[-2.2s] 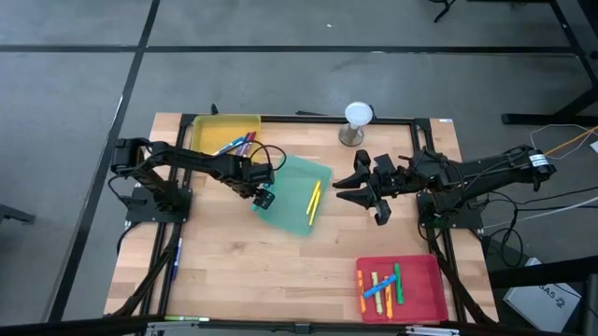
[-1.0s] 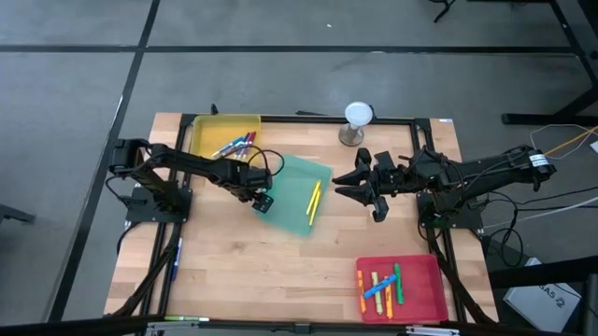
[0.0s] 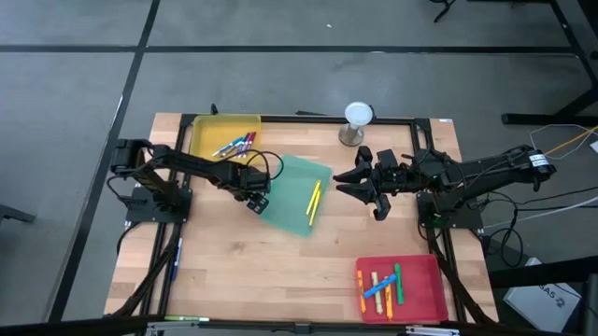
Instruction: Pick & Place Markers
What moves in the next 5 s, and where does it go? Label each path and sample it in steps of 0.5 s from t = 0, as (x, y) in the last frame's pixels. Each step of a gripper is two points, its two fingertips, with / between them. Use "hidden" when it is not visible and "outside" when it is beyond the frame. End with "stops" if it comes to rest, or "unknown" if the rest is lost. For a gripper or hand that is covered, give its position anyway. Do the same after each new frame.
teal marker: hidden hidden hidden hidden (260, 175) (267, 172) (280, 166) (292, 162) (296, 167) (307, 178) (311, 176)
robot's left gripper: (245, 193)/(255, 201) (241, 196)/(251, 204) (244, 200)/(249, 204) (240, 203)/(242, 205) (240, 195)/(242, 197) (246, 167)/(248, 168) (267, 163)/(269, 165) (290, 175)/(290, 178) (295, 180)/(295, 183) (306, 191)/(306, 195) (310, 189)/(310, 192)
robot's right gripper: (336, 187)/(334, 179) (336, 187)/(334, 179) (336, 187)/(334, 179) (336, 187)/(334, 179) (336, 188)/(334, 180) (335, 188)/(334, 180) (335, 188)/(333, 180) (335, 188)/(333, 180) (329, 186)/(328, 177) (317, 183)/(318, 165) (316, 179)/(316, 161)

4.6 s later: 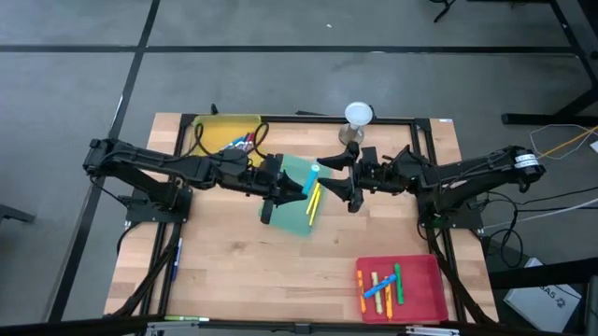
teal marker: (310, 181) (311, 174) (312, 168) (313, 168) (313, 169) (313, 169) (325, 181) (344, 205) (354, 237) (370, 259) (385, 282)
robot's left gripper: (308, 192)/(308, 196) (310, 186)/(310, 189) (311, 178)/(311, 182) (311, 180)/(311, 183) (311, 181)/(311, 184) (310, 183)/(310, 187) (303, 180)/(303, 194) (286, 169)/(286, 186) stops
robot's right gripper: (317, 180)/(317, 162) (317, 180)/(316, 162) (309, 181)/(308, 163) (307, 179)/(306, 161) (303, 177)/(303, 160) (302, 171)/(302, 166) (307, 174)/(307, 170) (334, 206)/(333, 201) (349, 239)/(347, 235) (362, 248)/(360, 244) (386, 283)/(383, 279)

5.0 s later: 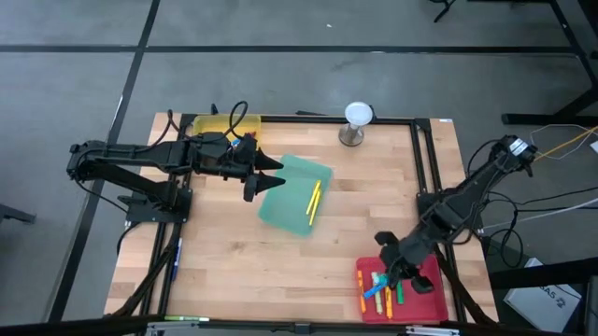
teal marker: (385, 282) (398, 290) (416, 288) hidden (413, 279) (415, 293) stops
robot's left gripper: (284, 167)/(286, 181) (284, 166)/(286, 180) (284, 167)/(286, 182) (284, 167)/(286, 182) (284, 167)/(285, 182) (284, 167)/(285, 182) (284, 167)/(285, 182) (283, 176)/(283, 189) (256, 214)/(259, 226) (240, 218)/(243, 234) (210, 238)/(211, 254)
robot's right gripper: (386, 283)/(383, 279) (409, 297)/(407, 293) (426, 287)/(423, 283) (424, 288)/(419, 286) (417, 286)/(413, 286) (417, 298)/(411, 296) (418, 300)/(409, 297) (400, 295)/(388, 286) (364, 265)/(360, 251) (342, 262)/(343, 247) (336, 264)/(339, 251)

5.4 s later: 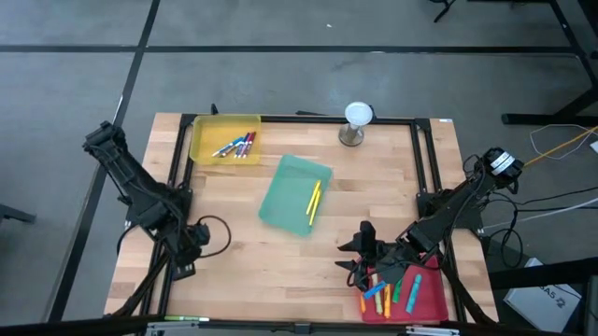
robot's left gripper: (187, 259)/(188, 261) (174, 271)/(174, 271) (174, 272)/(174, 272) (173, 271)/(173, 271) (186, 277)/(186, 277) (181, 271)/(181, 271) (169, 292)/(169, 292) (168, 292)/(168, 292) (172, 284)/(171, 284) (181, 273)/(181, 273) (199, 263)/(199, 263)

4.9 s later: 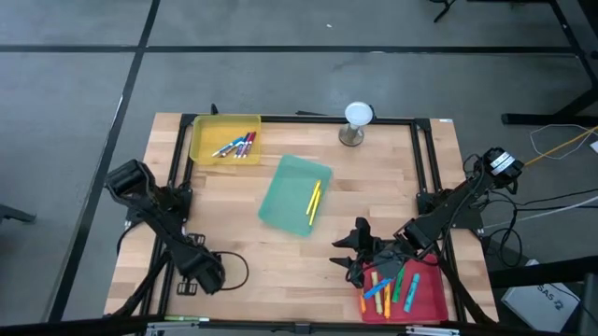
robot's left gripper: (193, 266)/(193, 266) (217, 261)/(217, 261) (213, 268)/(213, 268) (205, 266)/(207, 269) (192, 255)/(205, 263) (187, 256)/(202, 261) (180, 252)/(196, 257) (179, 254)/(194, 258) (179, 257)/(193, 264) (176, 258)/(191, 264) (182, 264)/(195, 273)

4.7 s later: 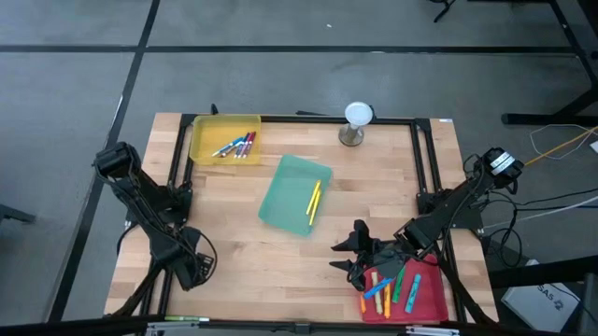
robot's left gripper: (176, 259)/(191, 264) (181, 265)/(191, 277) (178, 266)/(180, 273) (177, 268)/(177, 268) (177, 268)/(177, 268) (177, 267)/(177, 267) (173, 266)/(173, 266) (176, 264)/(176, 264) (182, 265)/(182, 266) (185, 265)/(185, 265) (188, 263)/(188, 263)

